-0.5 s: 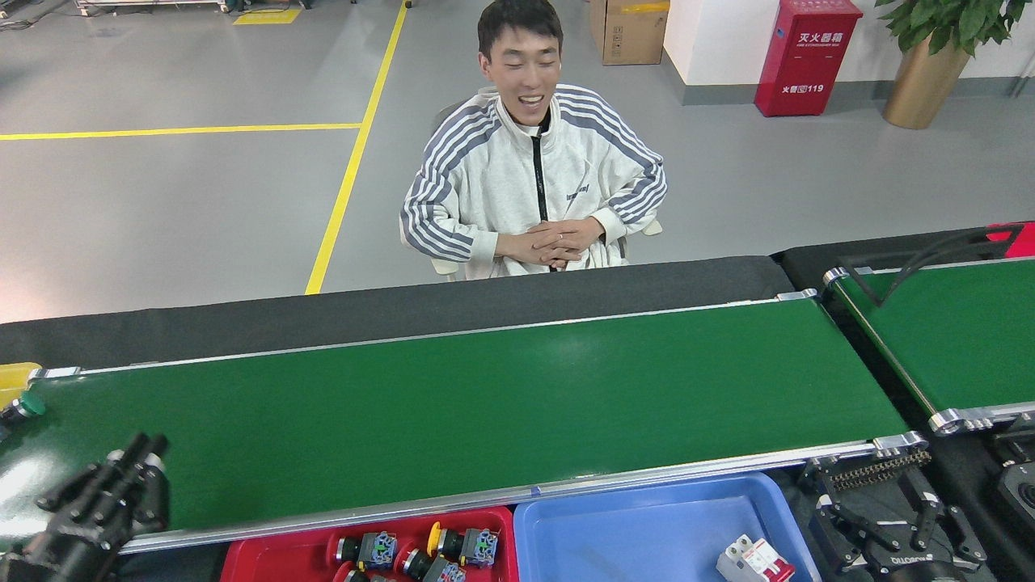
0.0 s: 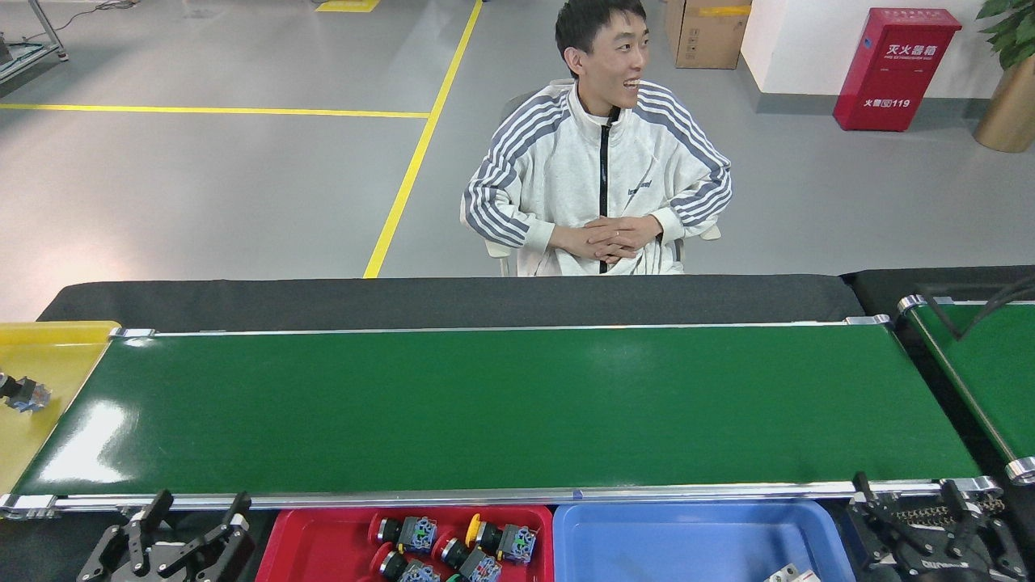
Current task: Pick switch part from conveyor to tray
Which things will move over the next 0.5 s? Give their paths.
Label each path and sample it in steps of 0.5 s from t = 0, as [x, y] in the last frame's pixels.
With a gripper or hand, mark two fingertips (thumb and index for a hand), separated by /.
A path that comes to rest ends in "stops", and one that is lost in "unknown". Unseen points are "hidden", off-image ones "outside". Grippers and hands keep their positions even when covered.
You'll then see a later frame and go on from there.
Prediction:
hand on the left: [603, 225]/[632, 244] [583, 184]/[604, 201]
hand on the right: [600, 220]/[585, 234] [587, 187]/[570, 202]
robot's left gripper: [178, 495]/[250, 499] [99, 511]/[182, 503]
robot's right gripper: [945, 488]/[862, 480] [989, 548]/[897, 533]

